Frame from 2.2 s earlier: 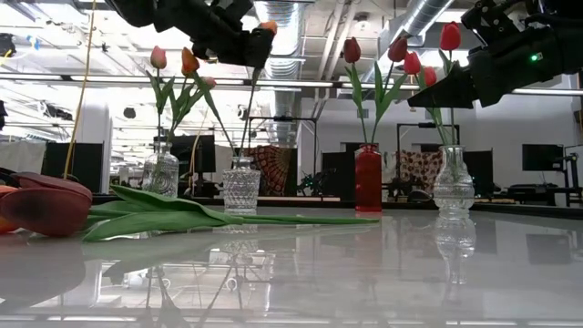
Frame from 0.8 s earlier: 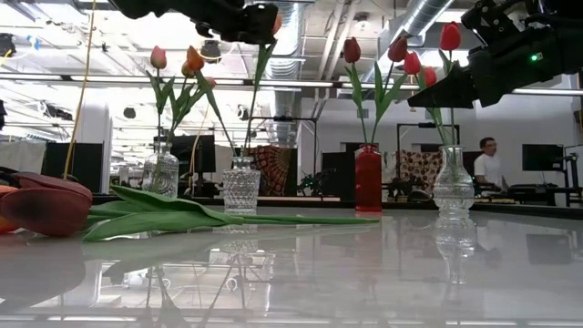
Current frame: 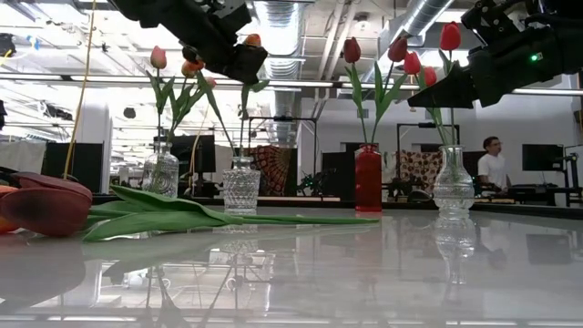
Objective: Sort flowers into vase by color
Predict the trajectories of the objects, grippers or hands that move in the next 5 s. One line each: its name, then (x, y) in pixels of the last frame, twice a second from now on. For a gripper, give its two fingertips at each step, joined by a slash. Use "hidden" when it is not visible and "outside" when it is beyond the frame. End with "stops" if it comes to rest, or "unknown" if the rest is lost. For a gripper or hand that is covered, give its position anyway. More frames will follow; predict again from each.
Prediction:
orange tulip: (245, 98) (245, 97) (247, 97) (252, 95) (258, 93) stops
robot's left gripper: (247, 79)/(257, 83) (246, 78)/(256, 82) (240, 76)/(258, 82) (243, 66)/(263, 69) (243, 54)/(259, 56) (242, 57)/(255, 61) (236, 67)/(246, 53) (195, 121)/(193, 91) (207, 179)/(200, 153) (203, 205)/(199, 186) (217, 200)/(220, 183)
robot's right gripper: (407, 102)/(413, 99) (407, 102)/(413, 99) (407, 102)/(413, 99) (407, 102)/(413, 99) (407, 102)/(414, 100) (407, 102)/(414, 100) (407, 102)/(414, 100) (405, 92)/(408, 94) stops

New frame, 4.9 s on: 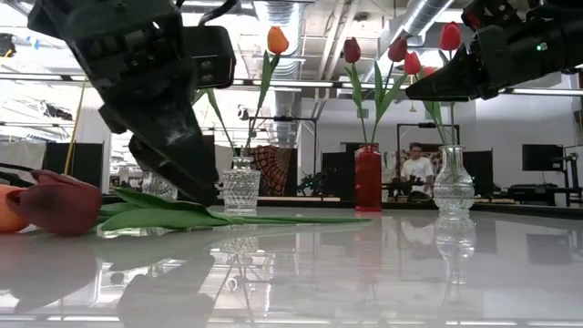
dark red tulip: (153, 211) (153, 211) (139, 210) (136, 210) (132, 210) (128, 210) (131, 208) (136, 208) (176, 190) (238, 161) (272, 129)
orange tulip: (132, 212) (132, 212) (125, 214) (123, 214) (121, 215) (118, 215) (118, 215) (123, 214) (132, 213) (141, 212) (141, 212)
robot's left gripper: (212, 202)/(212, 184) (220, 203)/(226, 188) (200, 214)/(202, 200) (181, 224)/(179, 215) (180, 223)/(179, 221) (186, 220)/(185, 220) (187, 219)/(187, 220) (193, 219)/(193, 219) (210, 208)/(210, 208) (279, 160)/(279, 160) (323, 115)/(323, 115)
robot's right gripper: (405, 92)/(408, 96) (405, 93)/(408, 96) (406, 95)/(409, 98) (406, 95)/(409, 98) (406, 95)/(409, 98) (406, 95)/(409, 98) (406, 95)/(409, 98) (406, 95)/(409, 98) (406, 92)/(407, 96) (411, 83)/(405, 87) (405, 61)/(396, 53)

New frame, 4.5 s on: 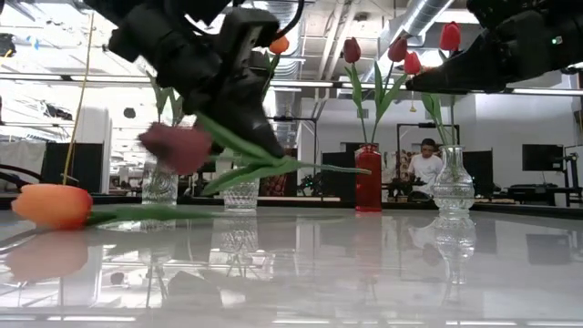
dark red tulip: (238, 161) (272, 129) (307, 97) (330, 77) (335, 77) (340, 77) (377, 76) (404, 75) (388, 79) (371, 65) (364, 52)
robot's left gripper: (279, 160)/(279, 160) (323, 115)/(323, 115) (334, 96)/(334, 96) (337, 89)/(337, 89) (337, 90)/(337, 89) (333, 101)/(341, 82) (324, 103)/(329, 86) (256, 106)/(260, 100) (241, 124)/(244, 119) (247, 112)/(251, 107) (247, 112)/(251, 108)
robot's right gripper: (411, 83)/(405, 87) (405, 61)/(396, 53) (349, 93)/(342, 67) (337, 122)/(333, 92) (335, 107)/(334, 101) (338, 100)/(338, 97) (375, 89)/(375, 88) (403, 88)/(403, 87) (381, 82)/(383, 82) (360, 66)/(362, 66) (360, 52)/(362, 51)

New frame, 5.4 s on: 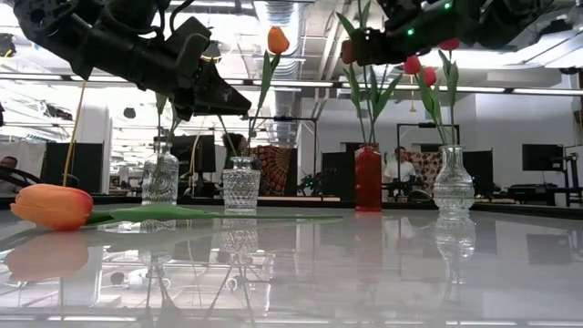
dark red tulip: (363, 58) (363, 52) (363, 57) (365, 73) (366, 77) (366, 82) (358, 87) (353, 90) stops
robot's right gripper: (359, 59)/(360, 58) (358, 54)/(359, 54) (358, 52)/(360, 52) (360, 69)/(363, 69) (361, 74)/(364, 74) (356, 83)/(370, 83) (359, 101)/(377, 101) (358, 103)/(375, 105) (364, 118)/(377, 123) stops

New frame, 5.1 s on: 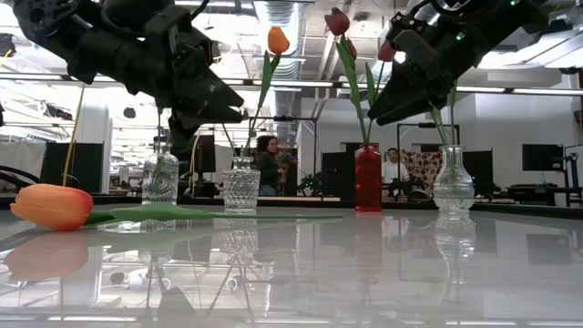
orange tulip: (141, 212) (141, 212) (141, 212) (141, 212) (143, 213) (160, 213) (197, 188) (244, 147) (283, 108) (311, 76) (315, 71)
robot's left gripper: (242, 119)/(243, 106) (228, 114)/(223, 90) (199, 130)/(194, 112) (187, 210)/(183, 204) (185, 230)/(183, 227) (196, 223)/(196, 222) (215, 211)/(215, 210) (266, 163)/(267, 162) (315, 114)/(316, 112) (332, 87)/(332, 85) (335, 79)/(336, 77)
robot's right gripper: (369, 116)/(377, 123) (369, 116)/(377, 123) (369, 116)/(377, 123) (372, 111)/(378, 119) (371, 104)/(376, 114) (366, 90)/(368, 99) (368, 67)/(364, 75) (370, 68)/(363, 71) (375, 64)/(361, 53) (358, 65)/(348, 50) (336, 113)/(327, 87)

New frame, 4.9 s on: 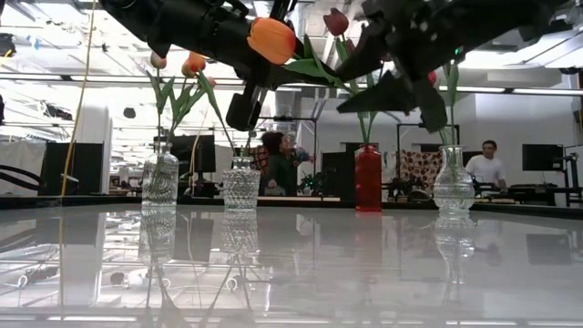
orange tulip: (315, 70) (315, 74) (317, 72) (320, 71) (330, 73) (334, 76) (330, 68) (323, 53) (320, 49) (316, 46) (312, 42)
robot's left gripper: (335, 79)/(336, 78) (334, 82)/(334, 81) (331, 88)/(337, 74) (330, 81)/(337, 62) (300, 16)/outside outside (244, 27)/(243, 12) (309, 20)/(316, 9) (313, 22)/(321, 15) (317, 20)/(317, 20) (316, 18)/(316, 18)
robot's right gripper: (339, 108)/(330, 82) (329, 100)/(326, 91) (328, 95)/(328, 94) (332, 98)/(332, 97) (330, 97)/(330, 97) (328, 96)/(328, 96) (309, 66)/(309, 66) (305, 51)/(305, 51) (303, 44)/(304, 44) (303, 43)/(305, 45) (303, 42)/(310, 49)

